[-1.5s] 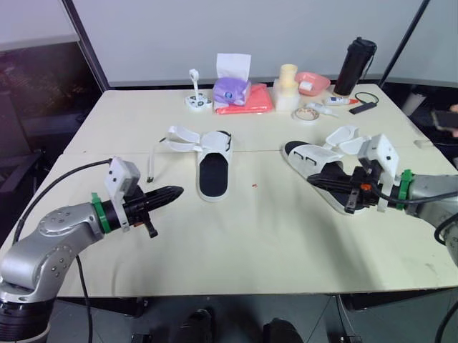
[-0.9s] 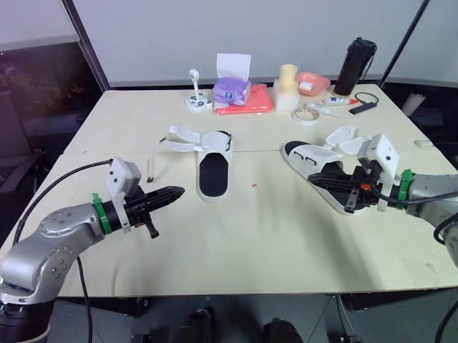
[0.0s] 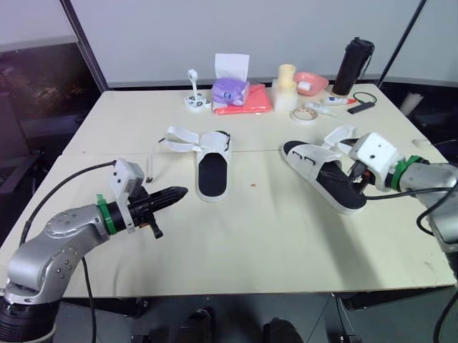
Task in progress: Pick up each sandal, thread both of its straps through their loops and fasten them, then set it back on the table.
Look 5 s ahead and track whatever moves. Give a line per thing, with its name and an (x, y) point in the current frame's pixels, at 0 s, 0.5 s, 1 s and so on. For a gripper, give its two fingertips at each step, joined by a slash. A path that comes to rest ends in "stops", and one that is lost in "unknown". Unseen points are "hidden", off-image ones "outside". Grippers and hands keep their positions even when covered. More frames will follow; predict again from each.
white sandal with black insole: (324, 171) (322, 171) (319, 170) (316, 169) (324, 160) (291, 200) (280, 216) (278, 220) (278, 220) (278, 220) (283, 220)
left gripper: (188, 189)/(187, 191) (189, 190)/(189, 192) (191, 191)/(190, 193) (193, 191)/(192, 193) (210, 187)/(210, 190) (209, 182)/(208, 185) (208, 181)/(207, 183) (208, 193)/(207, 195) (226, 210)/(226, 212) (238, 223)/(237, 226) (252, 226)/(252, 229)
right gripper: (333, 179)/(339, 143) (318, 169)/(322, 139) (303, 160)/(306, 136) (306, 154)/(306, 148) (313, 146)/(313, 142) (278, 192)/(276, 187) (262, 209)/(260, 204) (281, 216)/(277, 195) (296, 203)/(305, 172) (278, 188)/(290, 170) (271, 185)/(283, 175)

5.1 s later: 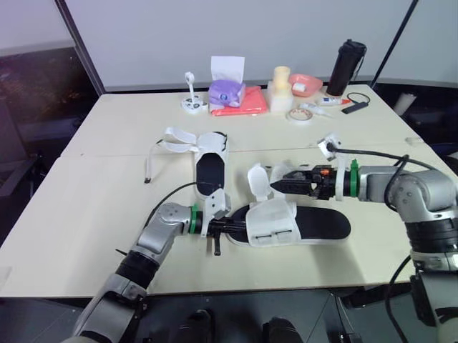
right gripper: (270, 185)/(282, 177) (266, 176)/(273, 170) (262, 166)/(264, 164) (262, 138)/(263, 137) (264, 129)/(265, 128) (270, 166)/(268, 156) (277, 232)/(271, 204) (280, 272)/(274, 237) (277, 275)/(278, 247) (271, 274)/(278, 254) (258, 255)/(263, 248)

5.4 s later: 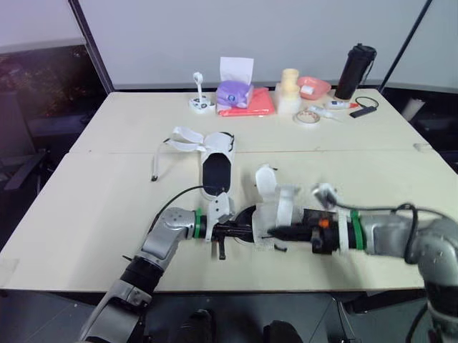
right gripper: (267, 232)/(268, 230) (275, 214)/(276, 213) (274, 212)/(275, 211) (273, 211)/(275, 209) (277, 216)/(278, 215) (279, 216)/(281, 215) (279, 219)/(280, 218) (278, 228)/(279, 227) (283, 237)/(288, 227) (288, 244)/(296, 228) (284, 255)/(292, 241)

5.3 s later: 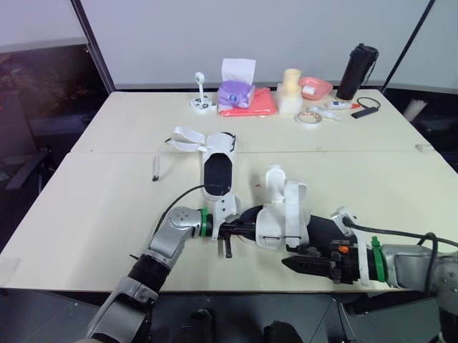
white sandal with black insole: (296, 228) (295, 219) stops
right gripper: (281, 261)/(290, 249) (279, 244)/(290, 237) (285, 260)/(289, 256) (296, 295)/(297, 293) (305, 302)/(307, 299) (298, 251)/(300, 248) (286, 208)/(293, 202) (280, 192)/(291, 184) (284, 190)/(289, 185) (286, 185)/(287, 184) (278, 178)/(279, 176)

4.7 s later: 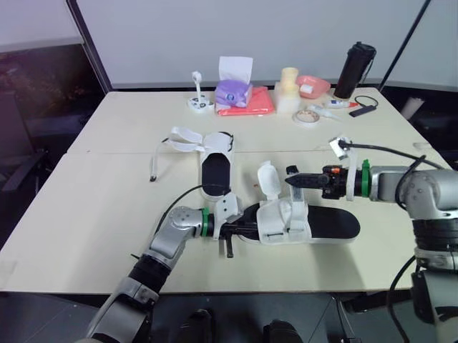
right gripper: (285, 180)/(286, 179) (273, 177)/(275, 175) (276, 176)/(277, 174) (278, 182)/(279, 181) (280, 189)/(284, 186) (284, 192)/(294, 184) (286, 184)/(299, 174) (282, 153)/(284, 152) (261, 179)/(263, 177) (241, 171)/(244, 170) (239, 158)/(242, 157)

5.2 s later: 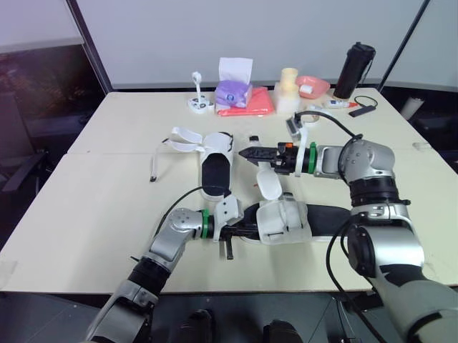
white sandal with black insole: (294, 220) (294, 220) (299, 227) (304, 238) (305, 237) (303, 234) (298, 225) stops
right gripper: (238, 153)/(240, 152) (243, 150)/(245, 149) (249, 187)/(250, 186) (255, 240)/(255, 234) (297, 272)/(293, 252) (309, 281)/(311, 263) (307, 259)/(310, 245) (302, 262)/(305, 249) (290, 275)/(294, 262) (278, 269)/(285, 255) (275, 251)/(277, 249)

